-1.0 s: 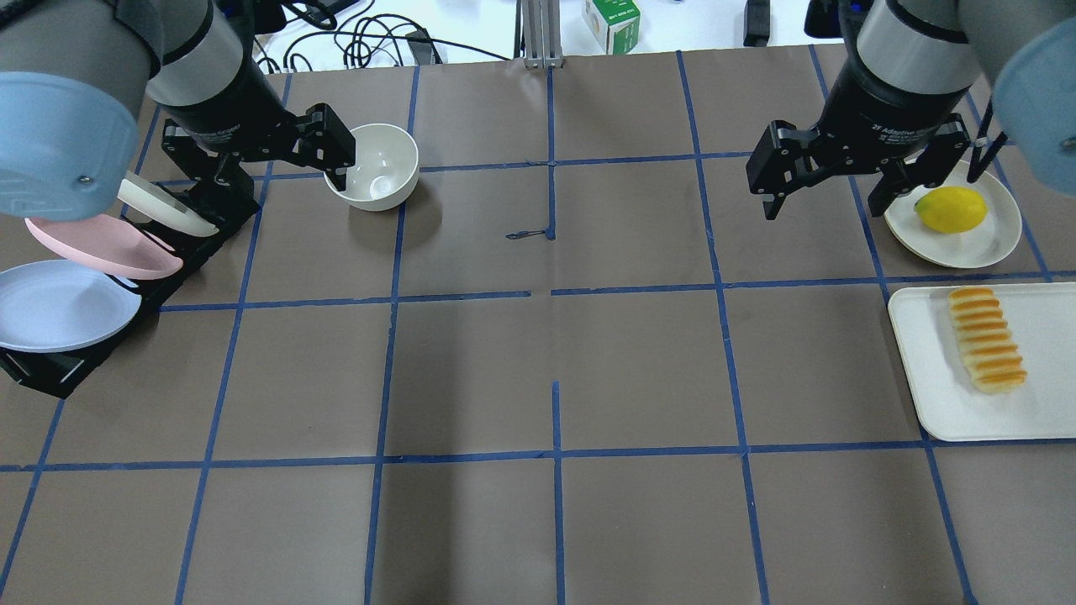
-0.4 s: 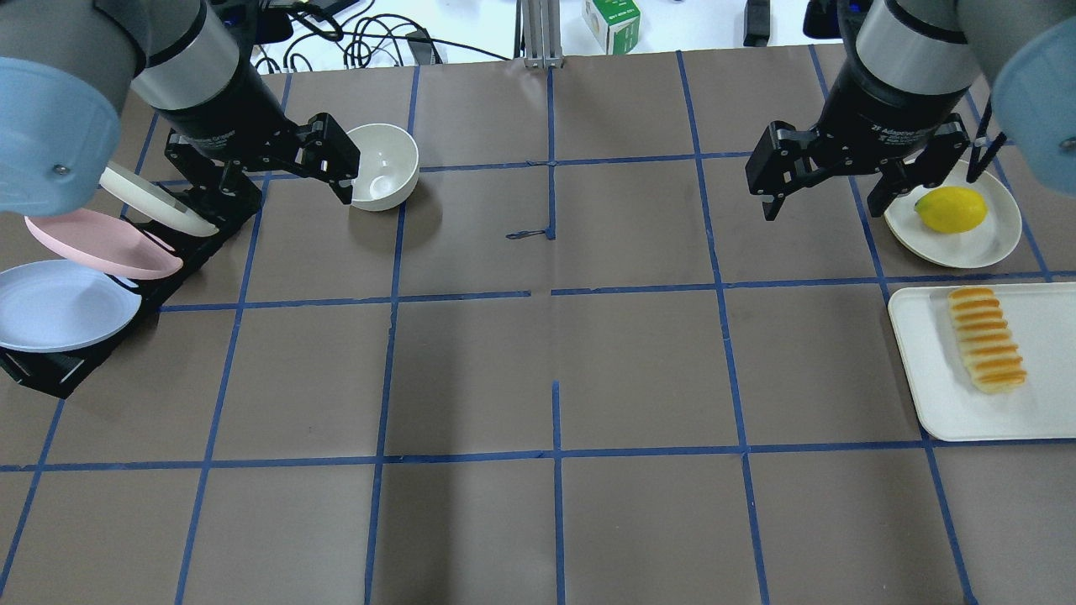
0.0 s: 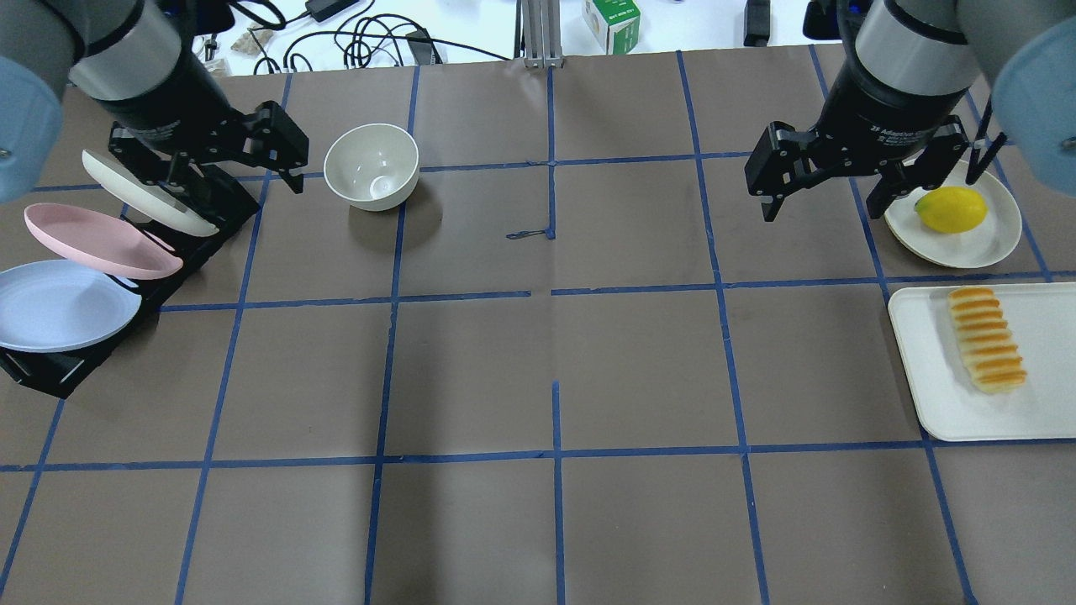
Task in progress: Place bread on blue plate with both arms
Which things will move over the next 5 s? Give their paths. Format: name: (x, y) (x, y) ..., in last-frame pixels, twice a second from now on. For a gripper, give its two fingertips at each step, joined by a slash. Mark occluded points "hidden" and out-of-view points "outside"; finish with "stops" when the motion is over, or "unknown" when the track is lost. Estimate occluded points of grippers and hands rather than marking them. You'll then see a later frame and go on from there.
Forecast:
blue plate: (59, 306) (59, 306) (59, 306) (59, 306) (59, 306) (55, 306) (44, 308) (26, 314) (8, 358) (102, 347) (289, 304)
ridged golden bread: (987, 338) (987, 338) (987, 338) (987, 338) (987, 338) (987, 338) (987, 338) (989, 339) (1004, 330) (1012, 288) (992, 251)
robot's left gripper: (212, 197)/(296, 186) (52, 218)/(135, 193) outside outside outside outside outside outside outside outside (213, 309)/(213, 309)
robot's right gripper: (768, 214)/(865, 213) (770, 215)/(864, 214) (843, 229)/(932, 231) (943, 259)/(1023, 257) (967, 275)/(1037, 274) (973, 295)/(1040, 297) (956, 319)/(1019, 322) (955, 336)/(1014, 339) (990, 331)/(1003, 332) (1008, 291)/(1021, 291) (980, 242)/(988, 241)

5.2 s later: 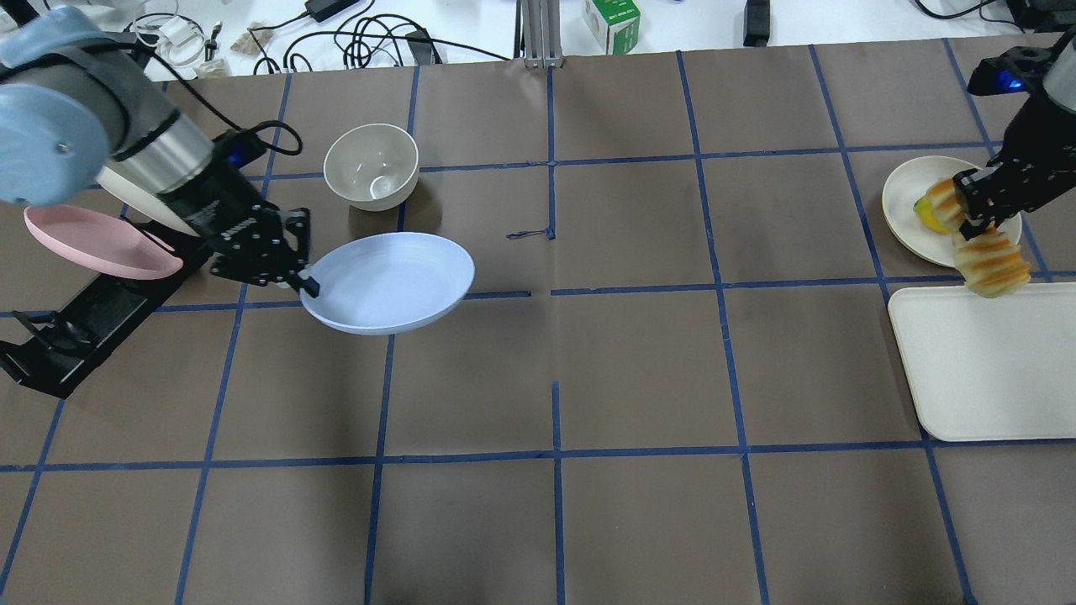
blue plate: (387, 282) (516, 273) (541, 284) stops
ridged golden bread: (979, 237) (911, 224) (765, 227) (694, 246) (624, 265) (565, 282) (542, 294) stops
robot's left gripper: (309, 295)/(309, 295) (452, 288)/(452, 288) (479, 299)/(479, 299) (468, 291)/(482, 284) (392, 246)/(449, 230) (330, 198)/(402, 188) (285, 198)/(371, 189) (268, 195)/(358, 189) (267, 207)/(357, 205) stops
robot's right gripper: (967, 236)/(975, 235) (907, 223)/(916, 222) (753, 223)/(761, 223) (667, 238)/(675, 238) (609, 252)/(617, 252) (558, 275)/(565, 275) (533, 290)/(541, 291) (522, 296)/(552, 297) (512, 277)/(573, 279) (578, 236)/(648, 240) (666, 217)/(748, 221)

